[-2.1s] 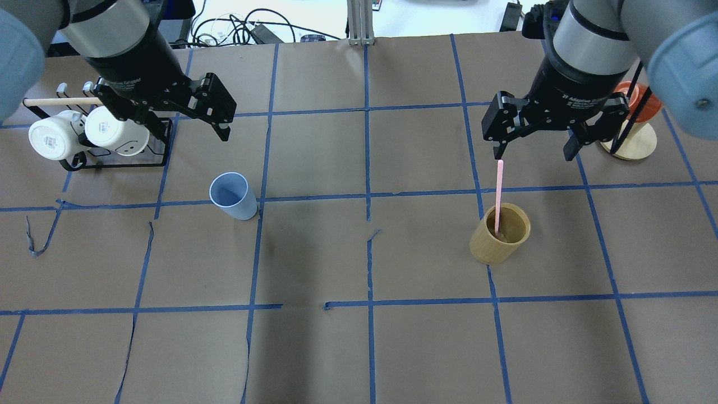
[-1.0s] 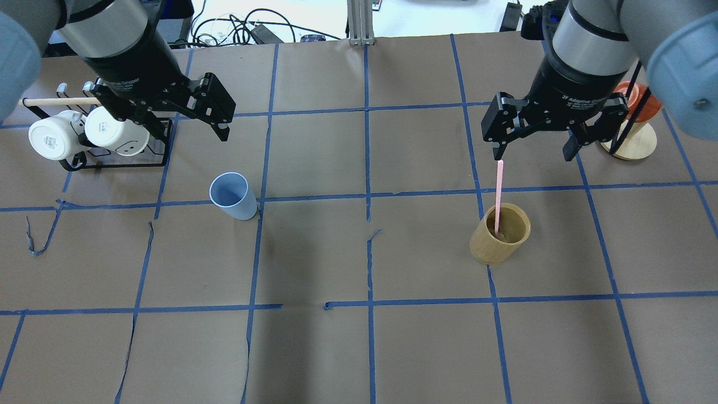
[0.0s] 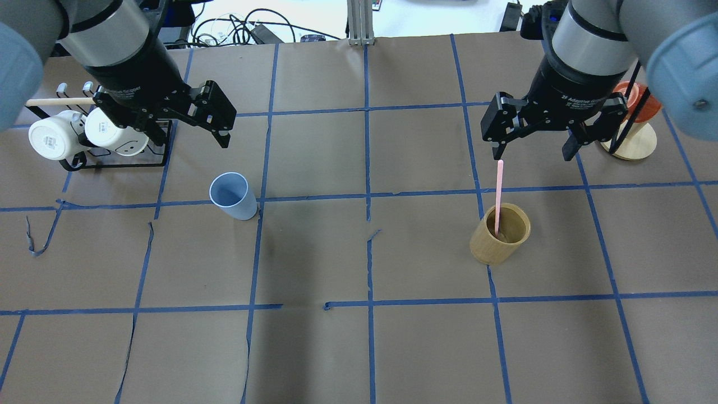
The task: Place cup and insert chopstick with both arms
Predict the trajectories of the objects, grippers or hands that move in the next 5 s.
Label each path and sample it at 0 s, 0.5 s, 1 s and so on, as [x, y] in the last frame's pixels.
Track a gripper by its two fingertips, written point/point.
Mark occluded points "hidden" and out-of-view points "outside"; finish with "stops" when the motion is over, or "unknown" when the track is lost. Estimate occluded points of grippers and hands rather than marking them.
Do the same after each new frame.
light blue cup: [233, 196] [233, 196] [233, 196] [233, 196] [233, 196] [233, 196] [233, 196] [235, 195] [249, 187] [304, 197] [354, 239]
robot's left gripper: [165, 141]/[224, 142] [165, 142]/[224, 142] [166, 145]/[224, 145] [198, 169]/[247, 170] [220, 196]/[262, 198] [225, 193]/[266, 195] [234, 193]/[260, 193] [246, 190]/[247, 190] [263, 173]/[265, 173] [336, 189]/[338, 188] [370, 221]/[372, 220]
robot's right gripper: [499, 153]/[563, 155] [499, 152]/[563, 154] [500, 151]/[564, 153] [499, 151]/[563, 154] [498, 152]/[561, 155] [496, 154]/[558, 157] [485, 139]/[542, 140] [492, 136]/[545, 134] [490, 159]/[536, 157] [495, 170]/[522, 169] [490, 173]/[515, 172]

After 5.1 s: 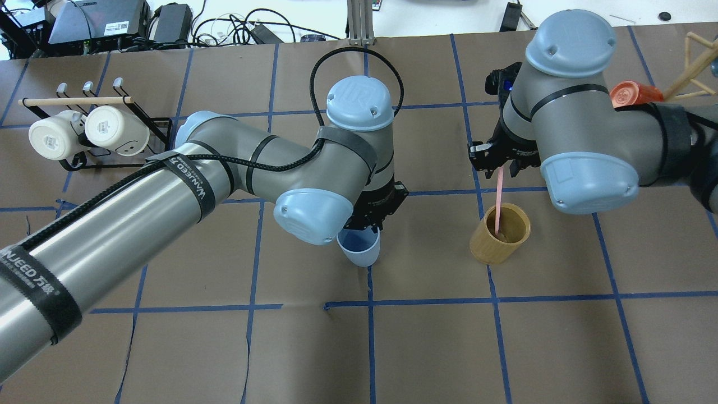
light blue cup: [360, 245] [367, 256] [375, 256] stops
pink chopstick: [498, 202] [498, 202] [498, 202] [499, 196] [504, 174] [510, 153] [466, 146] [408, 143] [384, 170] [378, 193] [378, 210]
robot's left gripper: [371, 224]/[373, 223] [378, 236]/[381, 235] [363, 232]/[392, 216] [313, 168]/[361, 153] [233, 142]/[289, 138] [191, 134]/[247, 130] [177, 130]/[234, 125] stops
robot's right gripper: [490, 173]/[515, 172] [495, 175]/[510, 175] [499, 172]/[505, 172] [498, 165]/[504, 165] [505, 147]/[510, 147] [516, 108]/[522, 108] [489, 69]/[496, 68] [401, 98]/[408, 98] [378, 137]/[384, 137] [376, 147]/[382, 148] [377, 163]/[385, 163]

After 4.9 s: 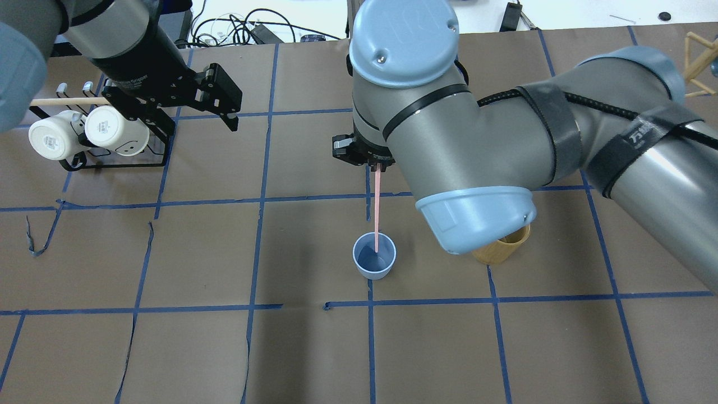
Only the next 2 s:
pink chopstick: [377, 206] [382, 228] stops
robot's right gripper: [378, 163]/[384, 163] [364, 150]/[406, 151] [427, 129]/[486, 134] [477, 136]/[540, 142] [493, 137]/[556, 142]

